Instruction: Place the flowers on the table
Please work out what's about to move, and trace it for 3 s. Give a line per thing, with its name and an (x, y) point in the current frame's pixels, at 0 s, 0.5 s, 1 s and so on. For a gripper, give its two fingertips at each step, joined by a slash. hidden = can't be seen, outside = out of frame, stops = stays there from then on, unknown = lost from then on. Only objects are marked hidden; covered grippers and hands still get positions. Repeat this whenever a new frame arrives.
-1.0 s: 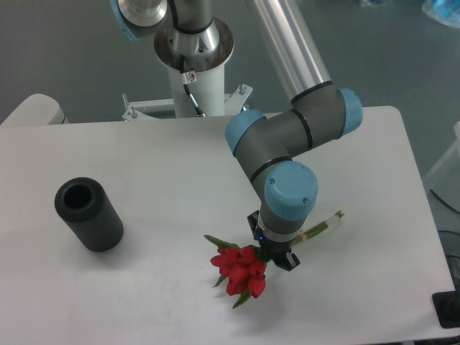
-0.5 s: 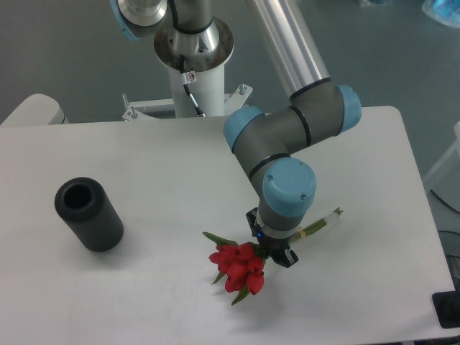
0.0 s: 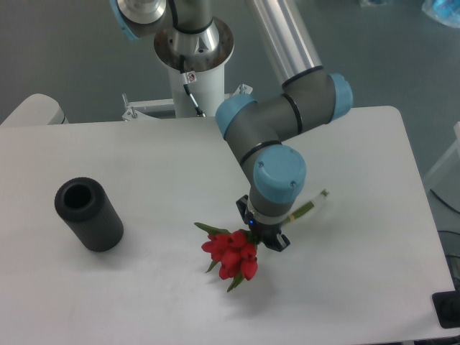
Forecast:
red tulip bouquet: (252, 244) (235, 230) (228, 224) (223, 235) stops
gripper: (260, 238)/(259, 237) (241, 224)/(240, 223) (242, 219)/(232, 211) (254, 226)/(223, 202) (267, 236)/(235, 211) (284, 247)/(261, 214) (291, 262)/(268, 228)

